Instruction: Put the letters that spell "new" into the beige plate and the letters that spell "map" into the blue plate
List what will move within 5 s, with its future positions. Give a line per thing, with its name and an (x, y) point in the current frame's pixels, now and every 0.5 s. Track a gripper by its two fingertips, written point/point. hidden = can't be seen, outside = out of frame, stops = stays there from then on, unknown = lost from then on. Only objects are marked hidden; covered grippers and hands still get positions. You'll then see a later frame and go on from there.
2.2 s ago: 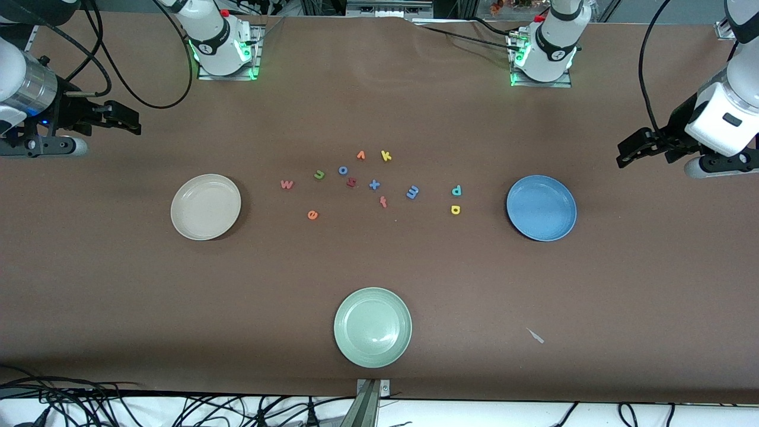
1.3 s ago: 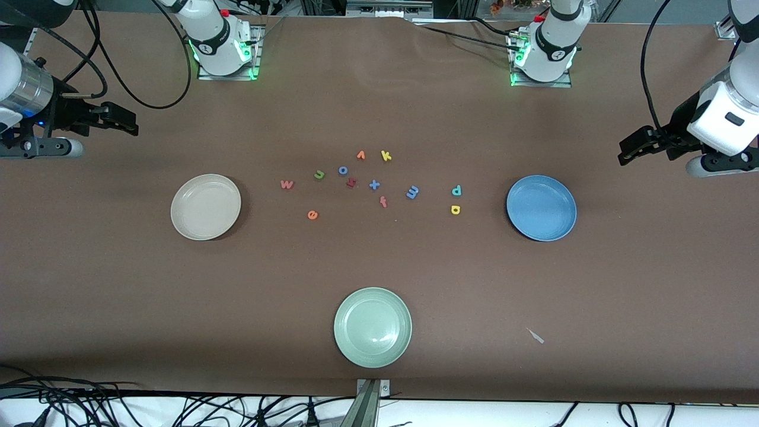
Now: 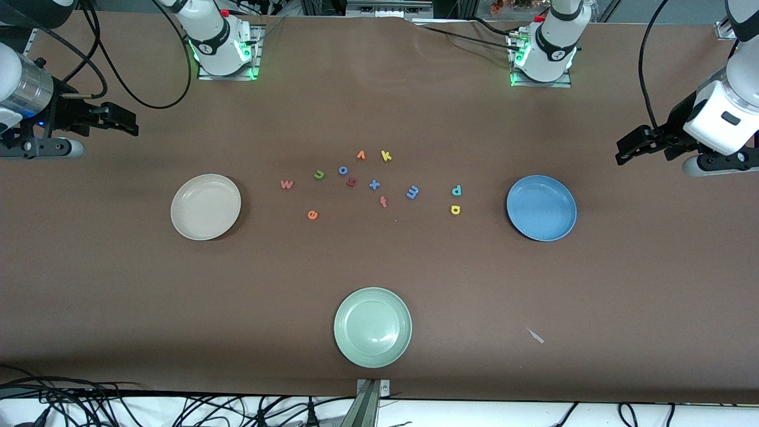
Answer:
robot's left gripper: (619, 160)/(664, 156) (620, 161)/(665, 156) (622, 161)/(667, 156) (624, 163)/(669, 159) (625, 165)/(670, 160) (626, 165)/(671, 160) (626, 165)/(671, 160) (624, 170)/(669, 165) (623, 192)/(668, 187) (593, 186)/(637, 185) (513, 188)/(553, 193)
robot's right gripper: (92, 133)/(136, 132) (92, 133)/(136, 132) (92, 133)/(136, 132) (92, 133)/(136, 132) (92, 133)/(136, 132) (92, 133)/(136, 132) (94, 133)/(138, 132) (142, 141)/(184, 132) (215, 180)/(249, 163) (247, 194)/(269, 169) (263, 202)/(276, 175)

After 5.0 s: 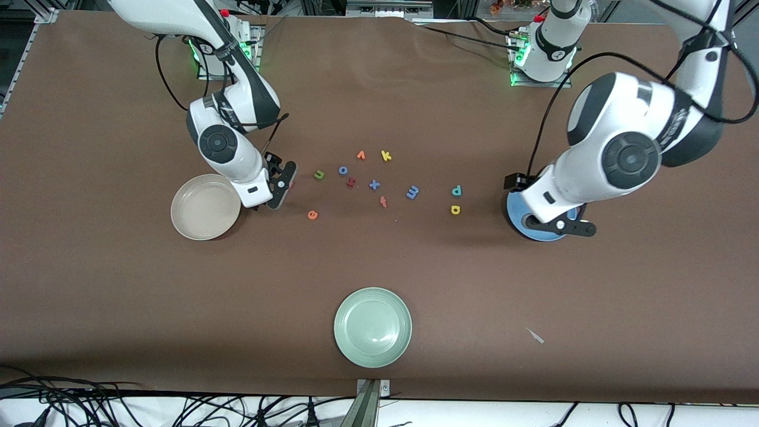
robot's left gripper: (514, 188)/(554, 193) (505, 189)/(544, 195) (505, 189)/(544, 195) (502, 188)/(540, 194) (497, 187)/(535, 193) (498, 187)/(535, 193) (498, 188)/(535, 193) (498, 188)/(536, 193) (498, 188)/(536, 193) (499, 188)/(537, 194) (483, 189)/(521, 192)
robot's right gripper: (262, 202)/(276, 175) (272, 203)/(280, 175) (279, 199)/(286, 174) (282, 197)/(287, 177) (283, 195)/(287, 179) (285, 192)/(287, 184) (284, 193)/(286, 185) (247, 196)/(250, 187) (215, 202)/(219, 194) (207, 210)/(222, 190) (238, 197)/(265, 180)

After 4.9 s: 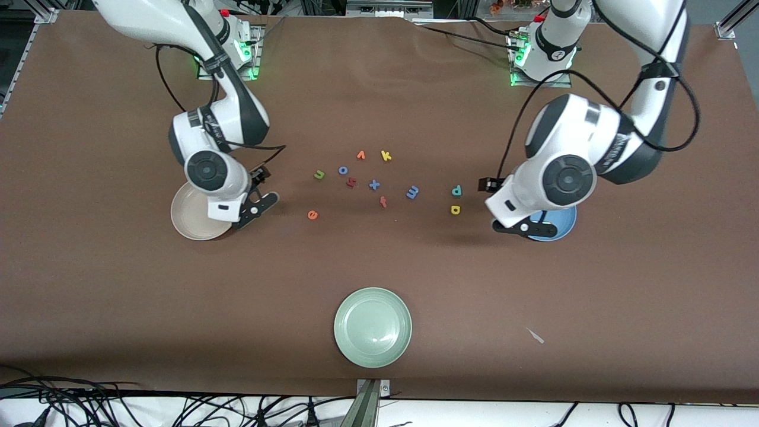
blue letter m: (413, 192) hidden hidden hidden hidden (416, 196) hidden hidden hidden hidden (521, 205)
robot's left gripper: (491, 187)/(528, 191) (438, 203)/(471, 202) (412, 193)/(442, 199) (403, 191)/(430, 199) (405, 187)/(426, 194) (414, 192)/(422, 196) (440, 193)/(449, 196) (512, 201)/(521, 204) (514, 198)/(535, 205) (472, 196)/(505, 205) (449, 203)/(480, 209)
robot's right gripper: (232, 201)/(258, 182) (268, 183)/(299, 175) (291, 171)/(321, 175) (305, 164)/(334, 170) (306, 166)/(334, 172) (308, 169)/(329, 173) (311, 170)/(326, 173) stops

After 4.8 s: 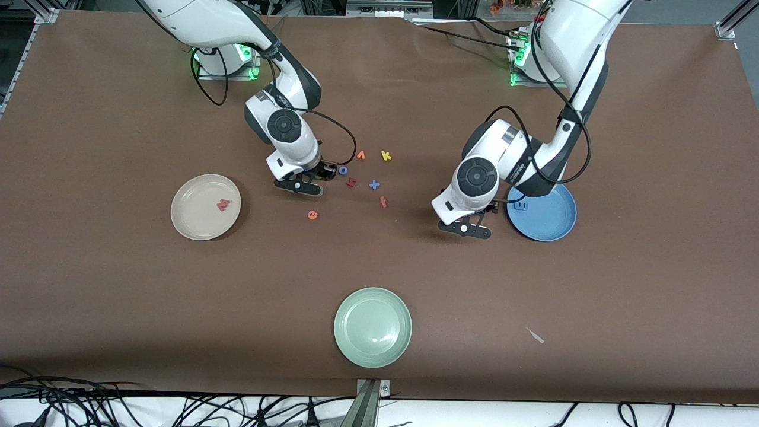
green letter n: (319, 174) (319, 174) hidden hidden hidden hidden hidden (222, 223) stops
robot's left gripper: (451, 202)/(483, 208) (444, 208)/(474, 213) (439, 209)/(464, 211) (440, 206)/(460, 208) (449, 205)/(457, 206) (494, 197)/(503, 199) (536, 202)/(550, 206) (494, 190)/(526, 199) (455, 189)/(487, 194) (447, 188)/(476, 193) (445, 189)/(469, 193)
robot's right gripper: (311, 175)/(325, 178) (315, 176)/(324, 178) (313, 176)/(322, 178) (286, 185)/(295, 186) (236, 202)/(245, 199) (208, 208)/(221, 203) (221, 209)/(253, 201) (265, 211)/(296, 208) (292, 213)/(322, 214) (297, 216)/(326, 216) (301, 217)/(324, 218)

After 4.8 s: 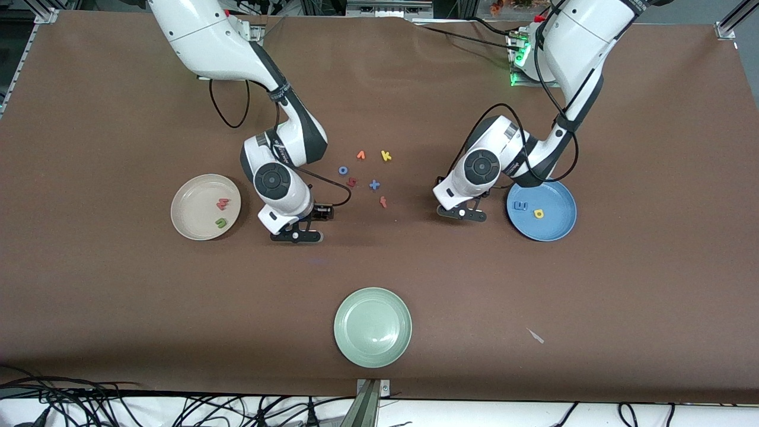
robot's left gripper: (444, 189)/(472, 193) (450, 190)/(463, 193) (462, 188)/(471, 190) (507, 193)/(517, 196) (540, 193)/(556, 200) (534, 190)/(565, 205) (560, 185)/(600, 201) (613, 189)/(659, 198) (625, 181)/(676, 187) (625, 176)/(674, 181) (631, 179)/(680, 184)
robot's right gripper: (299, 217)/(325, 217) (302, 217)/(323, 218) (304, 218)/(320, 218) (304, 218)/(320, 218) (307, 217)/(319, 218) (308, 217)/(318, 217) (300, 212)/(309, 211) (250, 214)/(260, 211) (218, 208)/(228, 204) (205, 209)/(232, 199) (198, 194)/(232, 184)

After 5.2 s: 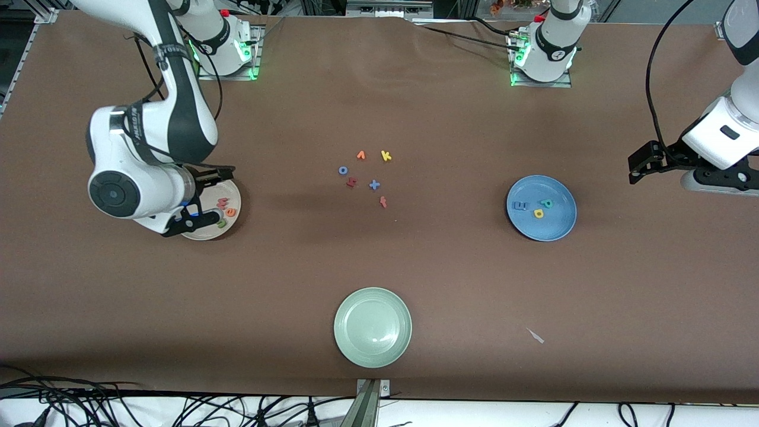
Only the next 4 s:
robot's right gripper: (190, 185)/(225, 176) (175, 167)/(213, 155) (120, 135)/(166, 126) (81, 125)/(130, 120) (83, 133)/(131, 128) stops

